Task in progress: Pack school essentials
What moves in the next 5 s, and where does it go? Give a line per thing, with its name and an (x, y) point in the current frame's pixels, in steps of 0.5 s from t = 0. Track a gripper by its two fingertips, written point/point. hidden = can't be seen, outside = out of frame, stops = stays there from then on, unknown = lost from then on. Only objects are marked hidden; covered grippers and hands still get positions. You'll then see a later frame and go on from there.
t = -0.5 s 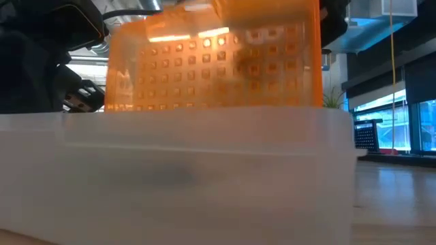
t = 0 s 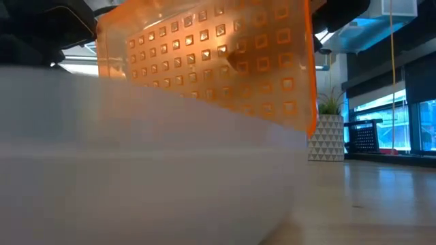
translucent pencil box with orange lid: (153, 140) (149, 137) (144, 135) (140, 133) (143, 134) (146, 135) (164, 142) (196, 146) (212, 146) stops
robot's left gripper: (50, 137)/(50, 137) (48, 117)/(48, 117) (15, 59)/(15, 59) (13, 2)/(13, 2) outside outside (122, 127)/(122, 127) (163, 129)/(163, 129) (152, 56)/(152, 56) (116, 22)/(116, 22) (96, 13)/(96, 13)
robot's right gripper: (231, 61)/(231, 62) (228, 61)/(228, 61) (218, 32)/(218, 33) (199, 35)/(198, 35) (200, 52)/(200, 53) (196, 141)/(196, 141) (206, 151)/(206, 151) (217, 138)/(217, 138) (254, 70)/(254, 70) (290, 23)/(290, 23) (320, 24)/(320, 24)

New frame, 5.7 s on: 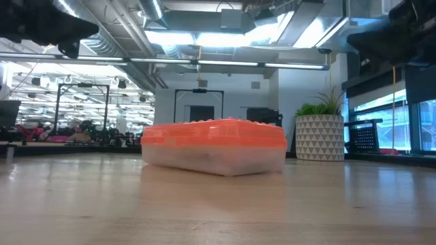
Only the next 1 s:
robot's left gripper: (97, 27)/(97, 27) (99, 50)/(99, 50) (100, 45)/(100, 45)
robot's right gripper: (344, 37)/(343, 37) (347, 52)/(347, 52) (347, 57)/(347, 57)

